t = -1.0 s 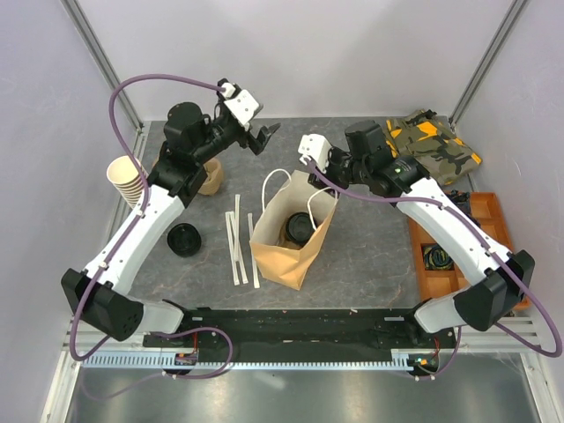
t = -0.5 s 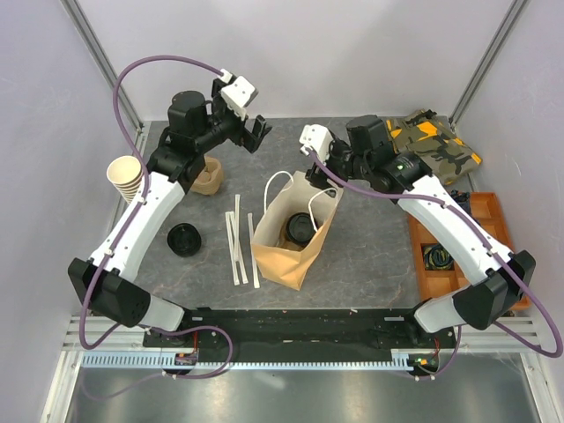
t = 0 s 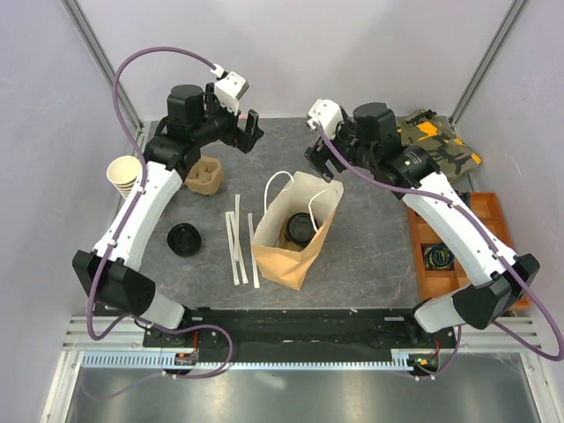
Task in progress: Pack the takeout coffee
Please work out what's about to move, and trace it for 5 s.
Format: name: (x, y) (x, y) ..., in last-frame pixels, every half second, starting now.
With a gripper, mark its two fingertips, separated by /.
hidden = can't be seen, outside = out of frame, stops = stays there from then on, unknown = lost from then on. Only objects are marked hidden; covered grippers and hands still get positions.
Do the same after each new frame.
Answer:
white paper-wrapped straw: (253, 250) (253, 250) (253, 250) (253, 250) (252, 250) (254, 230) (240, 166) (238, 114) (283, 165) (286, 175) (272, 139)
robot's left gripper: (236, 114)/(262, 131) (225, 156)/(244, 160) (240, 225)/(249, 224) (248, 234)/(255, 233) (251, 230)/(254, 230) (258, 212)/(258, 212) (253, 148)/(253, 148) (236, 86)/(236, 86) (287, 154)/(287, 154) (295, 171)/(295, 171) (264, 109)/(264, 109)
robot's right gripper: (310, 163)/(328, 137) (338, 121)/(369, 108) (359, 130)/(393, 118) (367, 142)/(401, 129) (368, 148)/(402, 134) (367, 148)/(401, 135) (365, 145)/(398, 131) (361, 145)/(394, 131) (363, 145)/(396, 128) (366, 145)/(400, 127) (368, 145)/(402, 128)

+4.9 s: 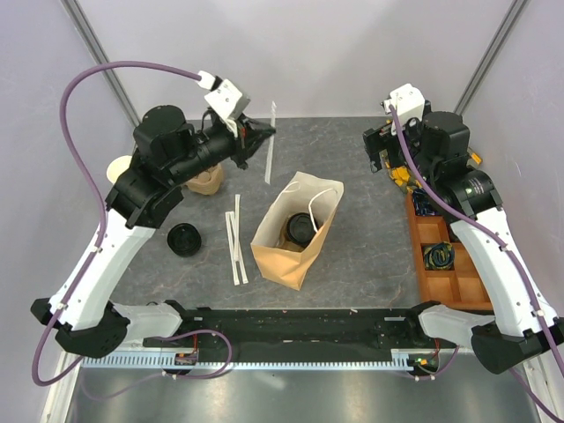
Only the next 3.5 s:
white paper-wrapped straw: (271, 143) (276, 131) (290, 190) (284, 215) (301, 246) stops
robot's left gripper: (275, 128)/(275, 128) (275, 114)/(275, 114) (299, 175)/(299, 175) (291, 201)/(291, 203) (278, 194)/(285, 227) (247, 105)/(268, 124) (242, 136)/(265, 141) (236, 154)/(258, 156)
robot's right gripper: (367, 145)/(401, 128) (368, 148)/(402, 131) (371, 151)/(405, 133) (371, 153)/(405, 135) (367, 153)/(400, 137) (357, 151)/(389, 139) (354, 148)/(385, 142) (351, 162)/(378, 158)

